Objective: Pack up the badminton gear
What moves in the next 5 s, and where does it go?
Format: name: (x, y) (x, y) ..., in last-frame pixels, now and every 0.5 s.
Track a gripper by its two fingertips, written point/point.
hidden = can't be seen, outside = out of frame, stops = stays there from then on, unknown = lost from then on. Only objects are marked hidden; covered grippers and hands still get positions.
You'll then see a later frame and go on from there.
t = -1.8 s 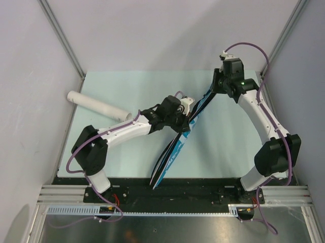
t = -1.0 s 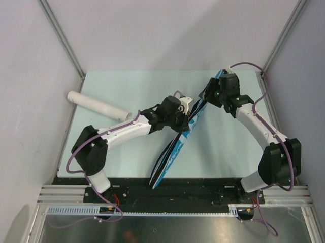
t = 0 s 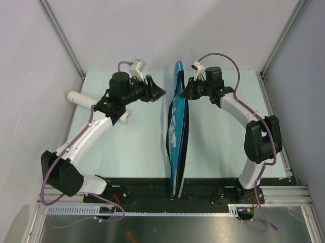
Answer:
blue racket bag: (178, 127) (177, 128) (176, 129) (176, 129) (176, 130) (173, 130) (170, 130) (173, 131) (177, 132) (181, 133) (182, 133)
robot's left gripper: (159, 91)/(166, 92) (165, 88)/(170, 87) (173, 82)/(174, 82) (169, 77)/(169, 77) (161, 74)/(161, 74) (162, 76)/(162, 76) (161, 77)/(164, 76) (155, 75)/(160, 74) (153, 73)/(160, 72) (168, 74)/(169, 74) (174, 84)/(175, 84)
robot's right gripper: (180, 95)/(180, 95) (175, 98)/(175, 98) (173, 99)/(173, 99) (172, 99)/(172, 99) (172, 99)/(172, 99) (172, 100)/(172, 100) (168, 101)/(168, 101) (170, 100)/(170, 100) (173, 102)/(173, 102) (176, 103)/(176, 103) (177, 103)/(177, 103)

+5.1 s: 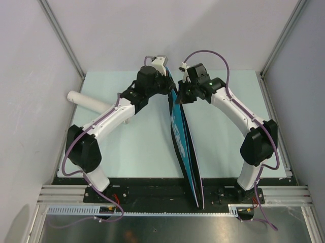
blue racket bag: (182, 133) (181, 132) (180, 131) (180, 131) (179, 131) (177, 132) (175, 131) (176, 129) (178, 129) (179, 130) (179, 133)
robot's left gripper: (173, 84)/(174, 84) (169, 82)/(173, 83) (165, 78)/(172, 78) (170, 77)/(172, 78) (172, 78)/(172, 78) (172, 82)/(172, 82) (176, 94)/(176, 94) (161, 89)/(170, 88) (167, 86)/(176, 86) (176, 92)/(176, 92) (178, 81)/(178, 81)
robot's right gripper: (177, 103)/(177, 103) (178, 102)/(178, 102) (176, 101)/(176, 101) (174, 101)/(174, 101) (176, 100)/(176, 100) (174, 101)/(174, 101) (174, 96)/(174, 96) (176, 99)/(176, 99) (176, 98)/(176, 98) (179, 98)/(179, 98) (172, 99)/(180, 98)

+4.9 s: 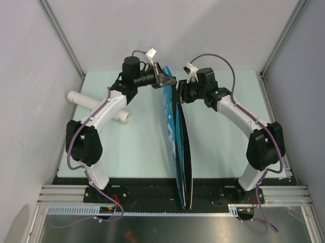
robot's left gripper: (177, 82)/(177, 82) (179, 80)/(179, 80) (177, 80)/(177, 80) (176, 80)/(176, 80) (156, 75)/(165, 72) (144, 79)/(150, 79) (157, 89)/(158, 88) (158, 89)/(158, 88) (158, 90)/(159, 89) (159, 88)/(160, 87) (159, 86)/(160, 85)
robot's right gripper: (172, 100)/(177, 99) (180, 96)/(191, 92) (167, 105)/(183, 98) (177, 103)/(181, 101) (175, 103)/(175, 103) (173, 107)/(173, 107) stops

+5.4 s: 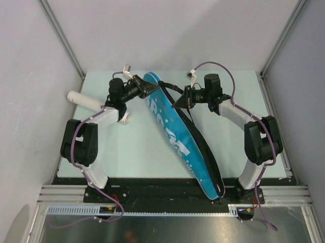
robot's left gripper: (160, 86)/(160, 86) (159, 86)/(159, 86) (159, 86)/(159, 86) (161, 86)/(161, 86) (162, 104)/(163, 103) (153, 85)/(156, 82) (165, 92)/(171, 88) (167, 86)/(167, 86) stops
robot's right gripper: (172, 107)/(172, 107) (172, 107)/(172, 107) (171, 107)/(171, 107) (171, 105)/(171, 105) (172, 100)/(172, 100) (172, 102)/(172, 102) (168, 104)/(168, 104) (163, 108)/(169, 106) (179, 93)/(186, 93) (171, 89)/(173, 89) (161, 87)/(165, 86)

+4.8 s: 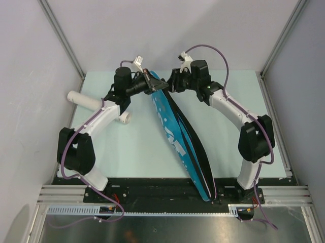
robot's left gripper: (168, 85)/(168, 85) (168, 85)/(168, 85) (166, 89)/(166, 89) (148, 95)/(151, 93) (149, 84)/(155, 80) (155, 89)/(161, 85) (160, 88)/(160, 88) stops

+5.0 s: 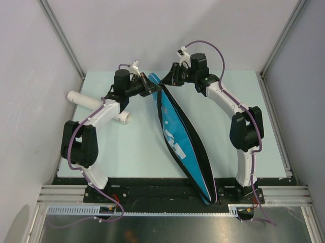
blue racket bag: (182, 135) (182, 135) (182, 135) (182, 135) (182, 135) (181, 132) (168, 101) (155, 101) (153, 98) (183, 96) (185, 98)
robot's left gripper: (162, 88)/(162, 88) (162, 88)/(162, 88) (162, 88)/(162, 88) (162, 89)/(162, 89) (162, 87)/(162, 87) (158, 82)/(158, 82) (130, 65)/(130, 65) (104, 70)/(104, 70) (119, 67)/(119, 67) (148, 77)/(153, 73) (139, 96)/(147, 95)
robot's right gripper: (160, 83)/(162, 83) (160, 81)/(164, 81) (162, 81)/(163, 81) (161, 82)/(162, 82) (166, 87)/(166, 87) (173, 95)/(173, 95) (187, 110)/(187, 110) (213, 126)/(213, 126) (222, 125)/(222, 125) (237, 120)/(248, 130) (213, 121)/(227, 125)

